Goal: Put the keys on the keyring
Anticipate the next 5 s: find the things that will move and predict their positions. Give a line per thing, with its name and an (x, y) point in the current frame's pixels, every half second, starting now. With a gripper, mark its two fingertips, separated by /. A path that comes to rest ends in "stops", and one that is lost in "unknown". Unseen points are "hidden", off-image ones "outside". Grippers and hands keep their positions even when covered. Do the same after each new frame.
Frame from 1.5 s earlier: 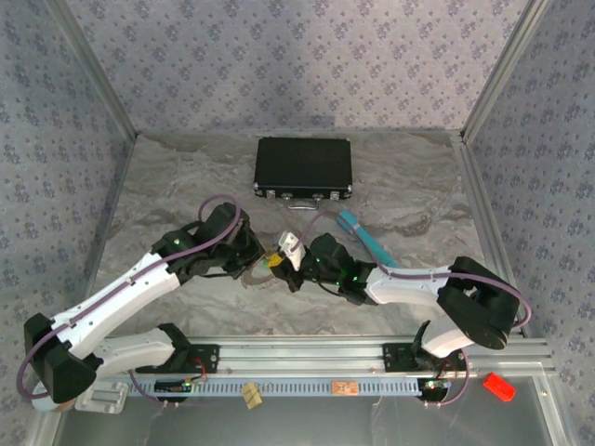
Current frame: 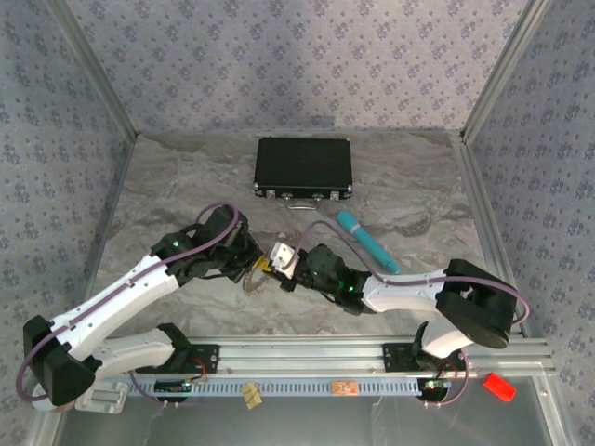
large metal keyring: (257, 276) (273, 275) (289, 274) (285, 279) (282, 283) (287, 285) (286, 285) (288, 282) stops
green tagged key: hidden hidden (304, 274) (298, 275) (291, 275) (293, 275) (286, 273) stops
robot's left gripper: (260, 257)/(260, 257) (243, 253)/(259, 240) (261, 249)/(268, 260) (280, 259)/(283, 267) (285, 261)/(286, 265) (285, 266)/(285, 266) (285, 264)/(285, 264) (285, 264)/(285, 264) (286, 263)/(286, 263) (289, 260)/(289, 260) (289, 259)/(289, 259)
robot's right gripper: (261, 262)/(264, 257) (266, 257)/(266, 257) (288, 258)/(288, 258) (292, 264)/(292, 264) (289, 266)/(289, 266) (299, 264)/(300, 252) (293, 269)/(294, 263) (293, 268)/(293, 264) (291, 267)/(292, 266) (294, 267)/(295, 257) (296, 261)/(298, 251)

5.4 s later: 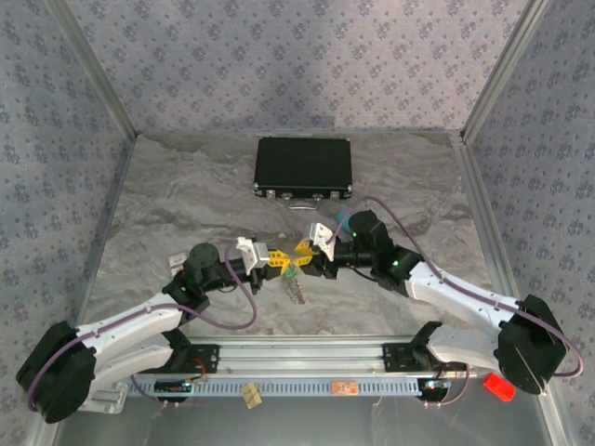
large metal keyring: (292, 280) (292, 280) (298, 275) (294, 277) (292, 277) (293, 276) (292, 277) (293, 274) (291, 269) (295, 268) (297, 269)
green tagged key: (289, 271) (295, 269) (309, 269) (313, 273) (308, 274) (302, 274) (300, 276) (302, 274) hidden (303, 268) (297, 269)
robot's left gripper: (290, 260)/(290, 260) (288, 255)/(290, 261) (283, 251)/(287, 263) (290, 260)/(291, 264) (291, 263)/(291, 263) (292, 259)/(292, 259) (294, 259)/(294, 259) (294, 256)/(294, 256) (294, 251)/(294, 251) (293, 247)/(293, 247) (291, 253)/(291, 253)
robot's right gripper: (294, 262)/(295, 253) (293, 260)/(293, 260) (298, 257)/(298, 257) (294, 263)/(294, 263) (300, 265)/(302, 252) (298, 261)/(298, 260) (295, 267)/(296, 261) (297, 266)/(299, 254) (294, 270)/(297, 258) (295, 257)/(297, 254) (300, 251)/(301, 250)

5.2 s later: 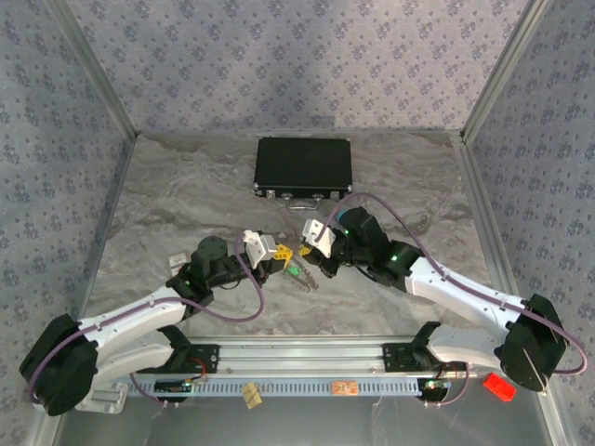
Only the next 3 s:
large metal keyring: (297, 269) (266, 260) (250, 261) (258, 266) (274, 269) stops
green tagged key: (293, 269) hidden hidden hidden (317, 269) stops
green tagged key: hidden hidden (222, 278) (230, 272) (243, 261) stops
yellow tagged key: (286, 262) hidden (222, 265) (232, 258) (249, 247) stops
red tagged key: hidden (244, 271) (243, 261) (256, 256) (278, 259) stops
robot's left gripper: (292, 253)/(292, 253) (237, 224)/(266, 245) (173, 216)/(213, 216) (180, 216)/(217, 216) (154, 226)/(189, 221) (167, 225)/(200, 223) (163, 213)/(195, 209)
robot's right gripper: (301, 251)/(301, 250) (288, 242)/(288, 241) (248, 254)/(248, 253) (300, 260)/(300, 259) (342, 242)/(355, 227) (392, 229)/(409, 226) (400, 211)/(420, 210)

